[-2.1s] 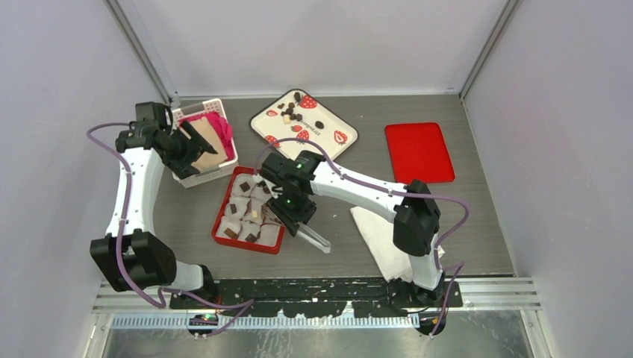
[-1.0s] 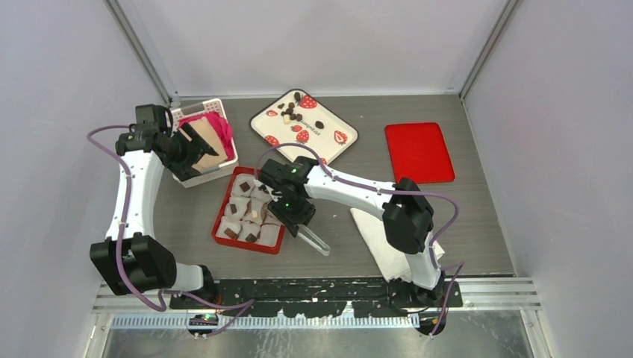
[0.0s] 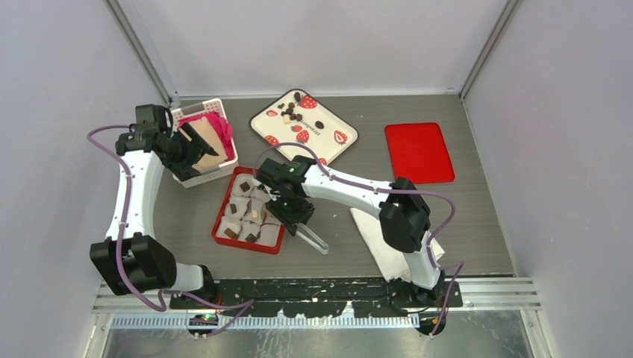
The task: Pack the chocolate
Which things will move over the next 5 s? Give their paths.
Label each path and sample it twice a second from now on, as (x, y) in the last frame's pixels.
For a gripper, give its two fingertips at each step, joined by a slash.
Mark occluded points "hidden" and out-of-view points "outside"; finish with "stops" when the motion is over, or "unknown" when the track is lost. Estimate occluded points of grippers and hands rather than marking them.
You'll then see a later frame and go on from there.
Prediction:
metal tongs: (302, 233) (302, 231) (301, 218) (321, 176) (333, 153) (328, 146) (327, 146) (327, 148) (327, 150) (328, 150) (331, 154)
robot's right gripper: (294, 233)/(303, 224) (294, 232)/(303, 224) (294, 223)/(302, 217) (320, 167)/(328, 165) (326, 148)/(334, 147) (321, 142)/(331, 142) (320, 145)/(331, 143) (320, 147)/(332, 145) (321, 150)/(332, 148) (323, 150)/(332, 148) (328, 155)/(337, 153)

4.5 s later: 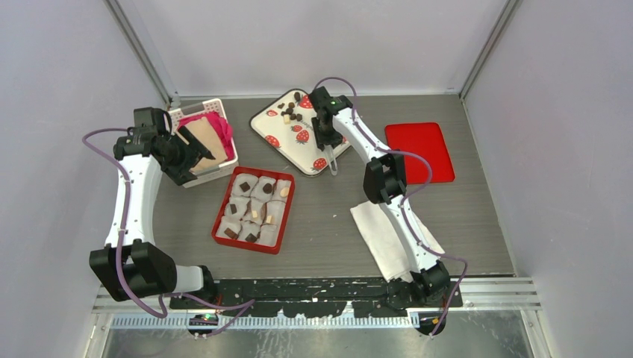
metal tongs: (328, 150) (331, 155) (328, 171) (307, 215) (301, 241) (303, 246) (303, 246) (307, 221) (362, 154) stops
robot's right gripper: (323, 150)/(332, 148) (329, 155)/(338, 153) (324, 165)/(333, 162) (292, 219)/(300, 212) (294, 246)/(300, 237) (295, 249)/(301, 239) (294, 249)/(302, 238) (297, 224)/(301, 219) (364, 142)/(370, 144) (359, 151)/(366, 154) (376, 134)/(394, 143)

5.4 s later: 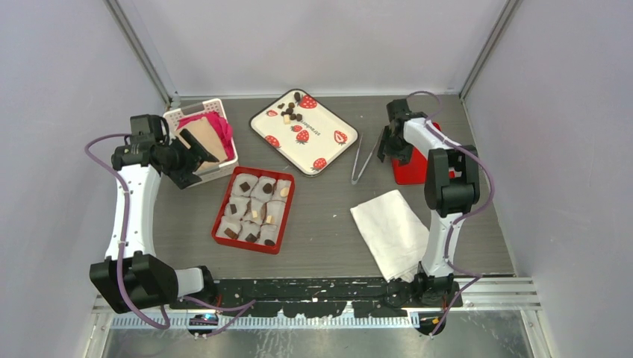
red box lid: (419, 152) (416, 153) (431, 151) (398, 114) (318, 137) (296, 152) (330, 159) (336, 156) (331, 157) (324, 163) (315, 155)
robot's left gripper: (201, 178)/(216, 160) (212, 177)/(230, 161) (241, 167)/(261, 155) (258, 150)/(276, 141) (271, 132)/(283, 129) (257, 127)/(271, 141) (245, 114)/(263, 119) (275, 142)/(289, 129) (293, 155)/(307, 142) (302, 152)/(304, 151) (292, 145)/(294, 143)
robot's right gripper: (385, 161)/(400, 165) (390, 167)/(391, 167) (402, 150)/(402, 150) (375, 117)/(375, 117) (313, 140)/(313, 140) (303, 160)/(303, 160) (325, 170)/(325, 170) (319, 173)/(319, 173) (312, 175)/(312, 175) (305, 182)/(305, 182) (313, 177)/(339, 163)

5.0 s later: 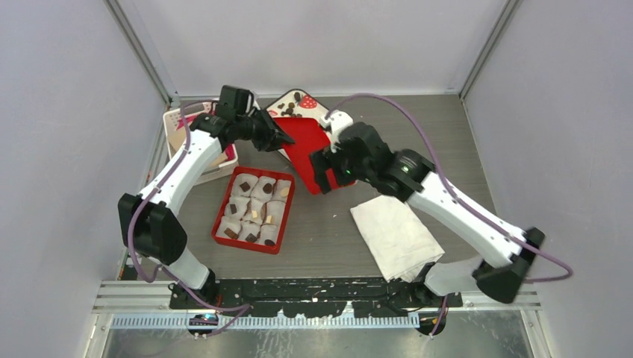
red box lid: (315, 154) (311, 149) (310, 147) (309, 145) (310, 136) (298, 142) (290, 149) (278, 155) (281, 180) (292, 224) (291, 223)
robot's left gripper: (291, 144)/(293, 142) (283, 140)/(284, 137) (282, 141)/(283, 138) (267, 133)/(280, 106) (236, 130)/(252, 114) (233, 144)/(248, 132) (233, 153)/(245, 141) (241, 156)/(246, 142) (229, 147)/(236, 136) (273, 171)/(278, 168) (282, 200)/(286, 198)
robot's right gripper: (316, 178)/(342, 163) (327, 194)/(345, 166) (314, 173)/(320, 162) (314, 169)/(321, 161) (326, 133)/(327, 132) (311, 146)/(311, 146) (307, 149)/(308, 150) (295, 153)/(296, 154) (299, 172)/(299, 173) (309, 211)/(309, 212) (311, 209)/(311, 209)

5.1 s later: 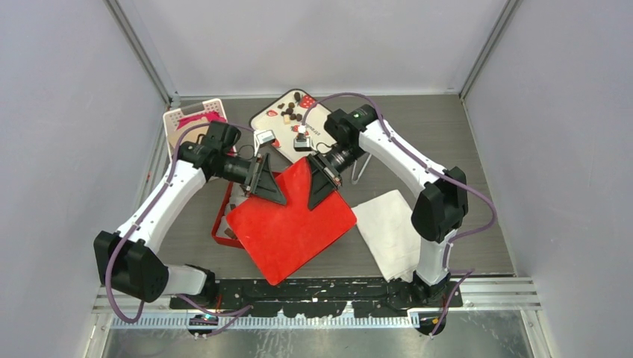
red box lid: (291, 222) (293, 207) (297, 192) (304, 184) (305, 167) (301, 155) (296, 148) (287, 148) (271, 166) (256, 193) (254, 199)
robot's left gripper: (285, 203)/(287, 201) (287, 197)/(288, 195) (290, 184)/(291, 180) (297, 175)/(299, 170) (296, 157)/(297, 150) (294, 145)/(294, 137) (285, 137)/(285, 126) (250, 136)/(256, 121) (204, 153)/(219, 138) (200, 181)/(220, 166) (209, 196)/(227, 182)
robot's right gripper: (309, 207)/(310, 207) (316, 182)/(322, 188) (315, 155)/(321, 164) (340, 135)/(351, 150) (359, 142)/(368, 159) (320, 152)/(327, 161) (315, 142)/(315, 144) (310, 133)/(310, 134) (285, 153)/(285, 154) (268, 177)/(269, 179) (267, 184)/(269, 186)

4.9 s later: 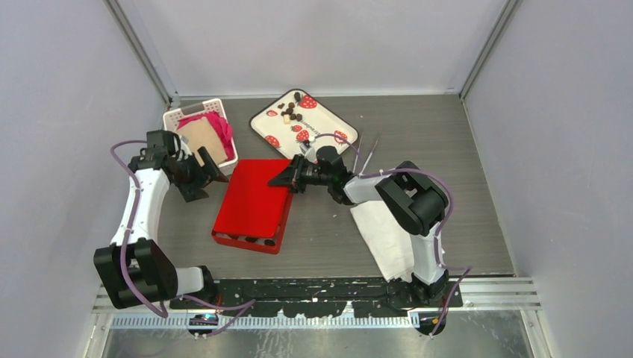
robot's left gripper: (208, 194)/(227, 180) (210, 200)/(228, 185) (209, 200)/(228, 186) (212, 208)/(230, 194) (213, 210)/(230, 197) (215, 211)/(231, 198) (222, 213)/(236, 201) (223, 213)/(235, 203) (223, 210)/(234, 199) (224, 210)/(236, 199) (231, 207)/(240, 199)
robot's right gripper: (268, 184)/(269, 185) (265, 186)/(266, 188) (264, 187)/(264, 188) (264, 189)/(265, 191) (267, 191)/(274, 197) (276, 196)/(292, 200) (290, 190)/(308, 194) (293, 178)/(301, 179) (283, 177)/(289, 177) (285, 172)/(291, 172) (285, 172)/(291, 172)

